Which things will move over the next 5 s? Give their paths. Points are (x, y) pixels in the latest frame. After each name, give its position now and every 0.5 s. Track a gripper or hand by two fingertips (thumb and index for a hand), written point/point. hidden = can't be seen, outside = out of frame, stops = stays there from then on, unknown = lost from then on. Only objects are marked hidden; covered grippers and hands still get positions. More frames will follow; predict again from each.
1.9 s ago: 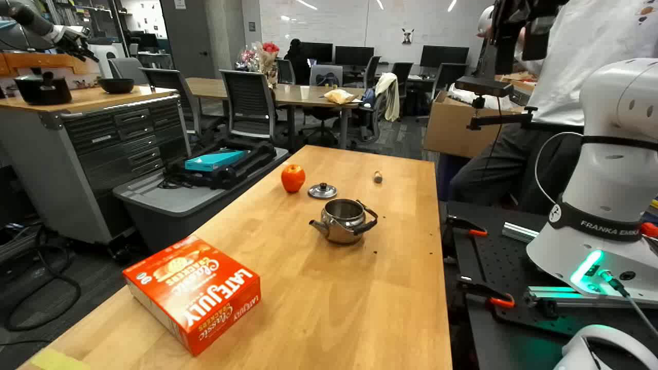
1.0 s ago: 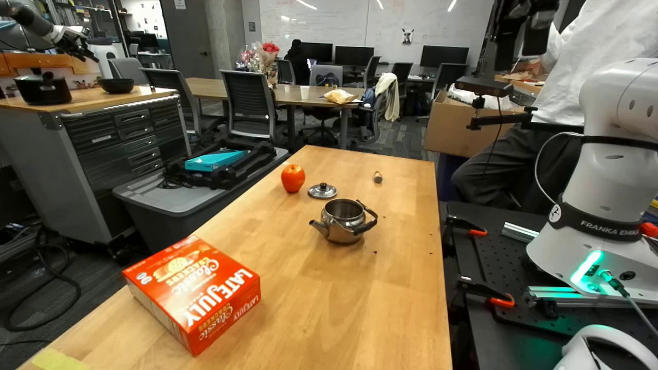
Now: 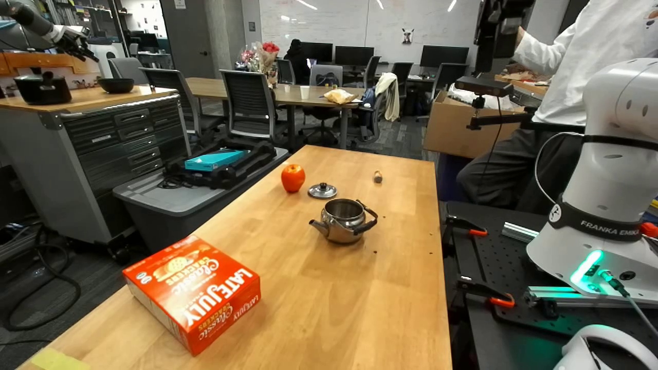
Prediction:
operator's hand: outside (478, 26)/(467, 34) (469, 32)/(459, 39) (461, 40)/(452, 46) (457, 51)/(448, 58) (454, 59)/(446, 66) outside outside (453, 108)/(445, 114) (453, 115)/(444, 121) (449, 121)/(440, 127)
gripper: (481, 71)/(499, 59) (439, 73)/(443, 63) (397, 75)/(390, 67) (371, 74)/(358, 67) (358, 78)/(342, 72) (348, 86)/(329, 82) (344, 103)/(324, 101) (342, 124)/(323, 125) (341, 141)/(322, 143) (343, 152)/(325, 155) (339, 156)/(321, 159)

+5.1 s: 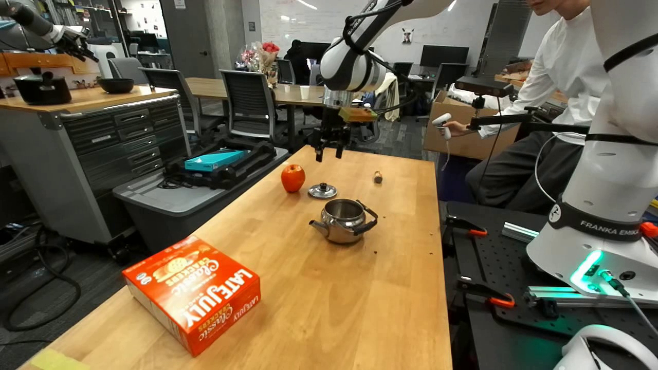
operator's hand: (448, 122)/(439, 128) (454, 122)/(445, 128) (463, 118)/(452, 124) (487, 32)/(475, 39) (490, 18)/(478, 28) (489, 22)/(478, 31) (488, 25)/(477, 35) (486, 31)/(474, 40) (482, 35)/(471, 43) (498, 17)/(484, 26) (507, 5)/(495, 10)
gripper: (338, 158)/(320, 162) (335, 163)/(318, 168) (334, 162)/(317, 167) (333, 162)/(317, 167) (333, 165)/(317, 170) (337, 182)/(320, 190) (336, 179)/(318, 186) (335, 182)/(321, 188) (327, 185)/(322, 188) (326, 184)/(321, 187) (332, 186)/(328, 190)

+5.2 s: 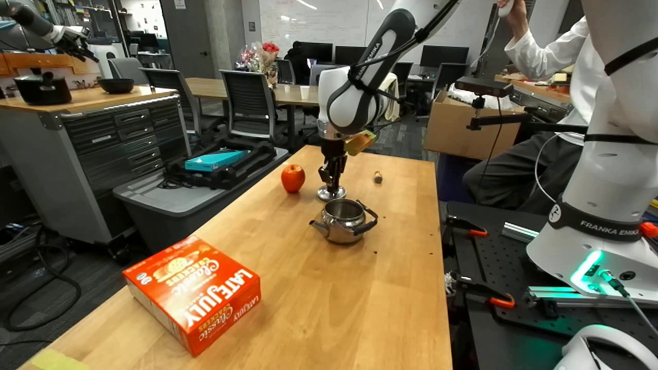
round steel lid with black knob: (331, 192) (337, 188) (342, 185) (344, 183) (347, 192) (348, 199) (347, 199) (345, 198) (344, 203) stops
gripper: (335, 187)/(331, 191) (342, 184)/(338, 188) (345, 180)/(342, 184) (347, 177)/(345, 181) (349, 186)/(348, 190) (353, 198)/(353, 202) (349, 192)/(349, 197) (348, 191)/(348, 196) (347, 197)/(347, 202) stops

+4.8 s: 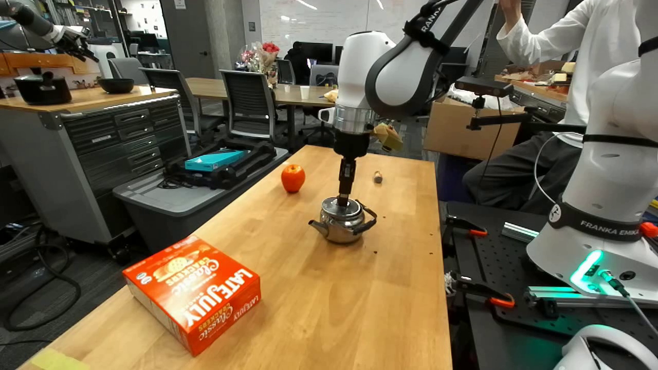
gripper: (343, 200)/(343, 205) (343, 199)/(343, 205) (343, 199)/(343, 205) (343, 199)/(343, 204) (346, 199)/(345, 204) (350, 200)/(350, 205) (352, 199)/(351, 205) (353, 191)/(353, 206) (358, 186)/(358, 203) (369, 181)/(369, 197) (384, 173)/(388, 187)

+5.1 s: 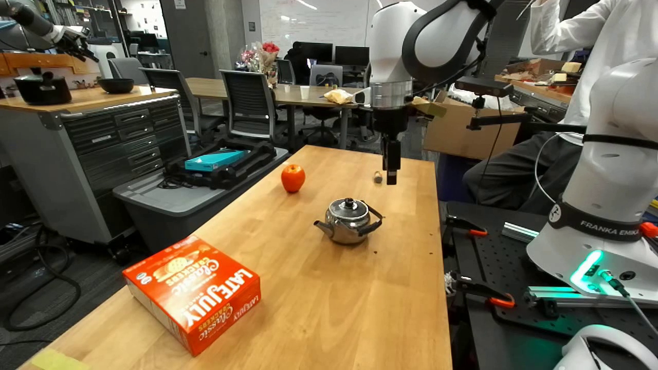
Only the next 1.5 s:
gripper: (386, 170)/(391, 184) (393, 160)/(400, 173) stops

